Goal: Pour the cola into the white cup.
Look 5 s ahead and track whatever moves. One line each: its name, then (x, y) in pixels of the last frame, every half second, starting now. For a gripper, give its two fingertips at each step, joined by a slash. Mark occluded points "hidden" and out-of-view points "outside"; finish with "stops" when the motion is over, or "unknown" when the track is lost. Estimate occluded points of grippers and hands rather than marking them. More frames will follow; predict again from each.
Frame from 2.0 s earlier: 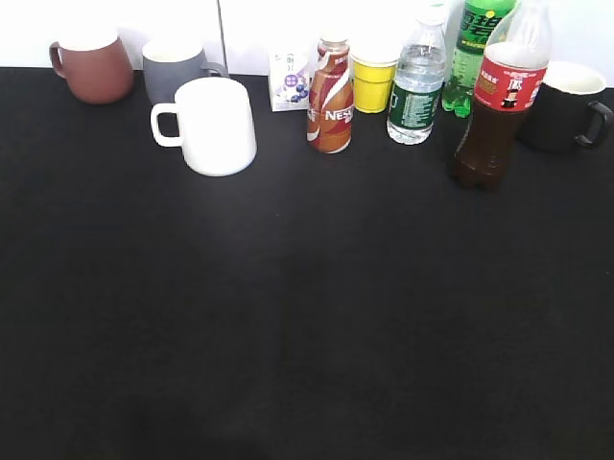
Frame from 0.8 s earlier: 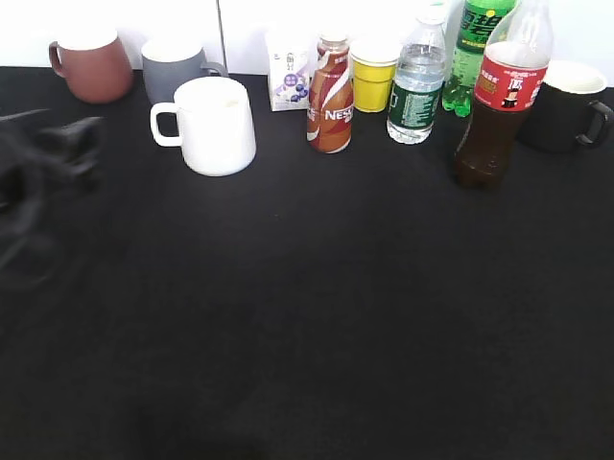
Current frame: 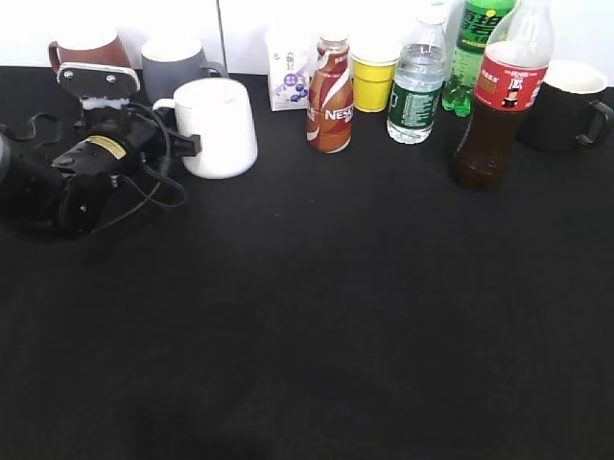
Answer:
white mug: (212, 127) (178, 125) (202, 138) (226, 150) (245, 159) (248, 156) (249, 160) (249, 168) (249, 176) (246, 189) (241, 196)
cola bottle with red label: (503, 93) (503, 93) (503, 93) (503, 93) (502, 92) (493, 89) (460, 87) (412, 87) (364, 86) (345, 88) (347, 96)
robot's left gripper: (168, 116)/(171, 116) (123, 102)/(126, 102) (192, 121)/(195, 122) (194, 120)/(197, 121) (196, 120)/(198, 121) (201, 117)/(204, 118) (200, 109)/(203, 110) (199, 109)/(202, 110) (201, 122)/(204, 123) (193, 142)/(195, 143) (190, 153)/(193, 154)
robot's right gripper: outside outside outside (531, 163)/(590, 160) (466, 116)/(523, 117) (462, 123)/(495, 123) (397, 96)/(427, 80) (362, 94)/(387, 65) (364, 98)/(381, 60) (374, 91)/(386, 53) (381, 86)/(390, 49)

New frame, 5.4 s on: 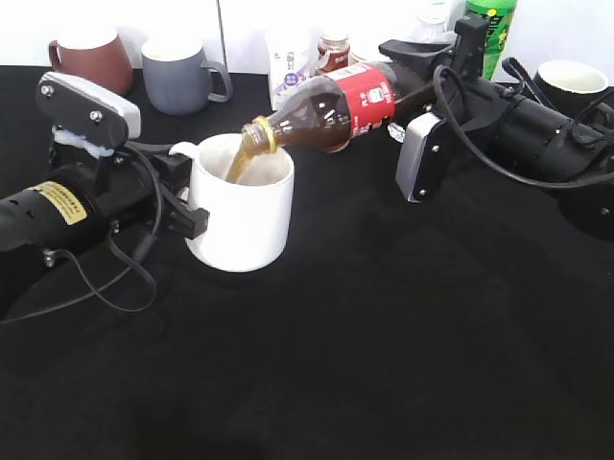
white mug: (237, 201) (237, 191) (237, 181) (228, 158) (214, 125) (218, 112) stops
cola bottle with red label: (349, 103) (346, 86) (342, 70) (385, 62) (460, 60) (491, 59) (508, 56) (518, 68) (498, 81) (505, 86) (505, 88)
robot's left gripper: (192, 157)/(195, 158) (192, 156)/(195, 157) (190, 131)/(193, 133) (165, 111)/(168, 112) (129, 79)/(132, 79) (178, 93)/(180, 93) (147, 111)/(168, 113) (70, 71)/(96, 75) stops
robot's right gripper: (383, 85)/(389, 49) (384, 83)/(389, 47) (361, 87)/(371, 49) (375, 53)/(406, 38) (445, 88)/(480, 84) (447, 89)/(482, 84) (465, 85)/(501, 83) (495, 93)/(529, 94) (470, 107)/(501, 106) (461, 127)/(507, 125) (470, 138)/(510, 136)

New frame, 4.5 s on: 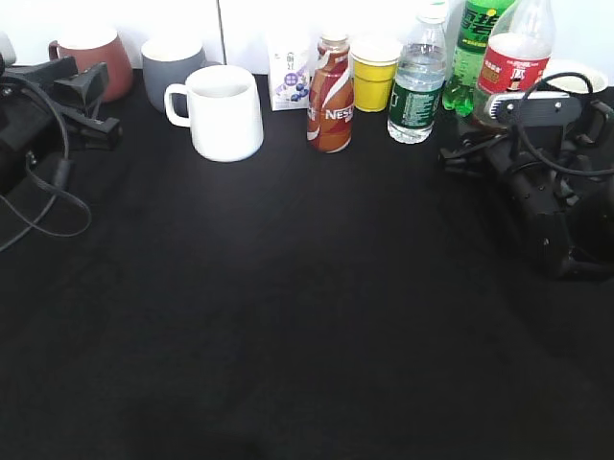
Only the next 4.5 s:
robot's left gripper: (71, 71)/(98, 75) (72, 71)/(99, 75) (73, 72)/(99, 76) (73, 72)/(100, 76) (74, 72)/(100, 76) (15, 300)/(41, 307) outside outside outside outside
robot's right gripper: (462, 125)/(507, 123) (469, 138)/(512, 136) (467, 123)/(503, 121) (461, 133)/(509, 131) (475, 141)/(527, 138) (525, 317)/(584, 307) outside outside outside outside

